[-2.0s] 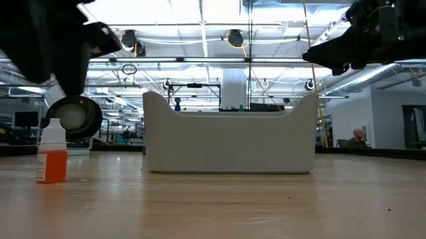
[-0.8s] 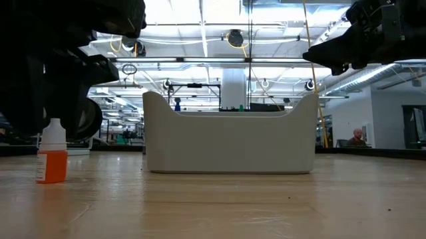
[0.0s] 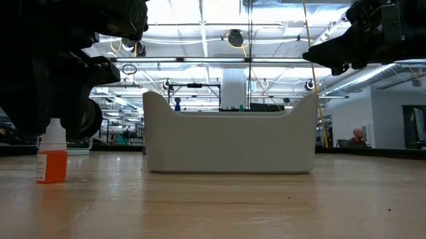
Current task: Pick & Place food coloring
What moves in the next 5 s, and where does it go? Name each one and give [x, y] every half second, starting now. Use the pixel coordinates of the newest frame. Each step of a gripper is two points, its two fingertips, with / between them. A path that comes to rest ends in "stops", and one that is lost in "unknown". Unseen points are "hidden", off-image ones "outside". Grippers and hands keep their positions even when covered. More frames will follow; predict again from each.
small orange food coloring bottle: [53, 153] [52, 153] [59, 153] [89, 92] [172, 67] [187, 96] hidden hidden hidden hidden hidden
robot's left gripper: [74, 141]/[41, 138] [62, 139]/[53, 138] [68, 138]/[60, 137] [95, 83]/[88, 81] [173, 60]/[170, 59] [190, 87]/[188, 87] [181, 122]/[179, 122] [185, 128]/[185, 128] [167, 98]/[165, 96] [69, 88]/[51, 81] outside

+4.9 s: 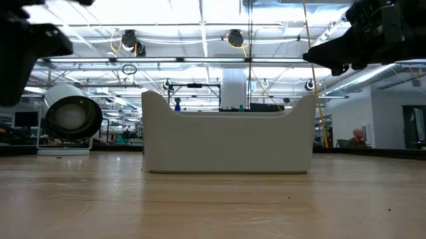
small dark food coloring bottle: hidden hidden hidden hidden hidden [133, 71] [181, 82] hidden hidden hidden hidden
white plastic bin: [228, 137] [228, 137] [228, 137] [228, 137] [228, 137] [228, 137] [228, 137] [228, 137] [225, 137] [219, 137] [211, 137]
robot's left gripper: [11, 107]/outside outside outside outside [17, 124]/[0, 120] [165, 53]/[160, 51] [196, 83]/[192, 83] [192, 117]/[188, 116] [195, 141]/[190, 140] [199, 145]/[190, 145] [205, 139]/[191, 137]

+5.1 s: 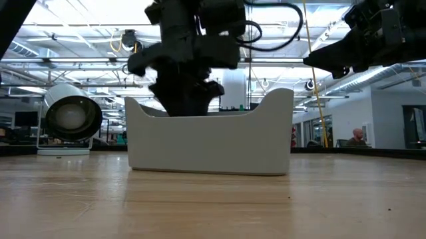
robot's left gripper: [202, 136]/[188, 135] [135, 88]/[127, 78] outside outside outside outside outside outside outside outside [152, 50]/[150, 48]
robot's right gripper: [306, 56]/[303, 60] [306, 57]/[303, 61] [307, 49]/[304, 54] [307, 48]/[304, 52] [307, 35]/[303, 40] stops

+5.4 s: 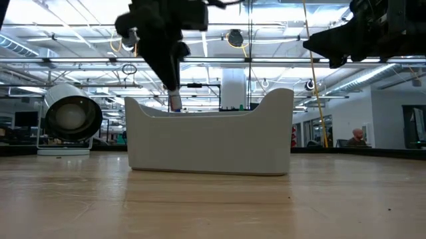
robot's left gripper: [179, 90]/[177, 89] [180, 118]/[178, 118] [173, 135]/[171, 134] [173, 136]/[169, 135] [179, 121]/[173, 116] [179, 14]/[173, 2] [127, 39]/[118, 29] [106, 50]/[98, 42] [98, 62]/[90, 55] [106, 59]/[100, 52] [109, 64]/[104, 57]
robot's right gripper: [307, 39]/[303, 44] [307, 39]/[303, 44] [307, 39]/[303, 44] [307, 39]/[303, 44] [307, 39]/[303, 44] [307, 43]/[303, 47] [307, 45]/[303, 50] [307, 44]/[303, 50] [307, 44]/[303, 50] [311, 47]/[307, 53] [282, 63]/[283, 65]

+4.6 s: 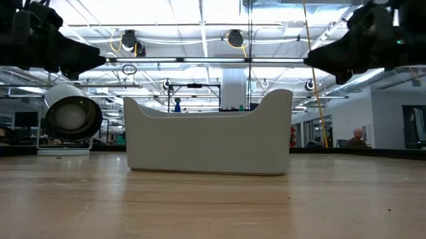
large black food coloring bottle: hidden hidden hidden hidden hidden hidden hidden [234, 49] [246, 63] [264, 85] [269, 104]
robot's right gripper: [307, 52]/[304, 58] [275, 72]/[276, 74] [251, 113]/[254, 112] [247, 126]/[251, 126] [245, 127]/[248, 127] [243, 126]/[245, 126] [240, 96]/[241, 96] [229, 12]/[227, 17] [246, 43]/[244, 48] [258, 55]/[256, 61] [261, 80]/[259, 85]

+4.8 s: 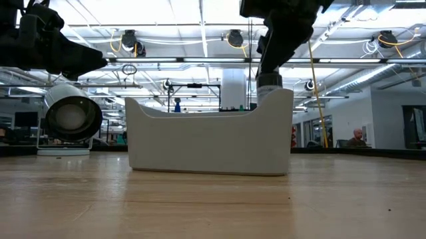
large black food coloring bottle: [269, 97] [268, 115] [268, 125] stops
large green food coloring bottle: [241, 132] [241, 132] [241, 132] [241, 132] [241, 132] hidden hidden hidden [227, 64] [228, 85] [230, 105]
white plastic bin: [210, 137] [214, 137] [218, 137] stops
robot's right gripper: [262, 72]/[259, 77] [262, 92]/[259, 96] [262, 100]/[259, 104] [256, 83]/[251, 93] [242, 77]/[243, 81] [239, 108]/[241, 111] [238, 120]/[240, 122] [238, 121]/[239, 122] [230, 54]/[230, 58] [228, 39]/[225, 44] [230, 87]/[228, 90]

